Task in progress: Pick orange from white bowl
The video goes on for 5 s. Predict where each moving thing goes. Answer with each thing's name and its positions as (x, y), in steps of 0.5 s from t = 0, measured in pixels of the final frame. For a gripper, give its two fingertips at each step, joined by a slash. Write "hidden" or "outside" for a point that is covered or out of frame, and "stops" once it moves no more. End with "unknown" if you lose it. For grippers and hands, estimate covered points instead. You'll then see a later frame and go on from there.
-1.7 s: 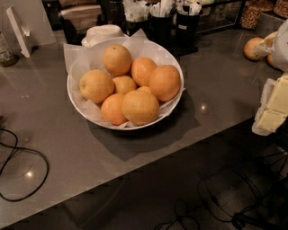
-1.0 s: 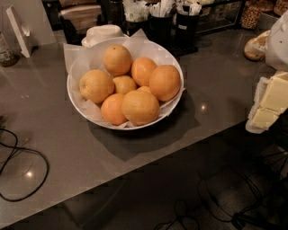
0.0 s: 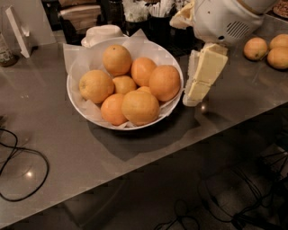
robot gripper with cream fingers: (189, 103)/(171, 23) (169, 98)/(155, 30) (160, 96)/(149, 38) (157, 94)/(149, 47) (154, 92)/(149, 57) (159, 97)/(157, 53) (164, 101)/(162, 48) (168, 103)/(167, 46) (171, 106)/(170, 52) (165, 106)/(163, 56) (162, 104)/(160, 58)

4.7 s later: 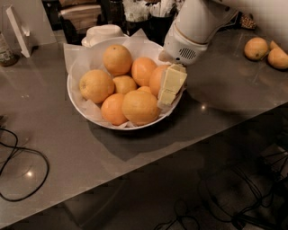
large orange: (165, 83) (165, 82) (165, 82) (165, 82) (165, 82) (165, 82) (165, 82) (164, 82) (164, 83) (163, 82) (160, 71)
robot gripper with cream fingers: (163, 106)/(160, 58) (162, 102)/(161, 58) (161, 98)/(161, 58) (163, 95)/(165, 57) (167, 97)/(169, 57) (165, 98)/(168, 59) (162, 101)/(165, 65) (160, 102)/(163, 67) (159, 103)/(162, 67) (158, 102)/(161, 66) (154, 93)/(157, 53)

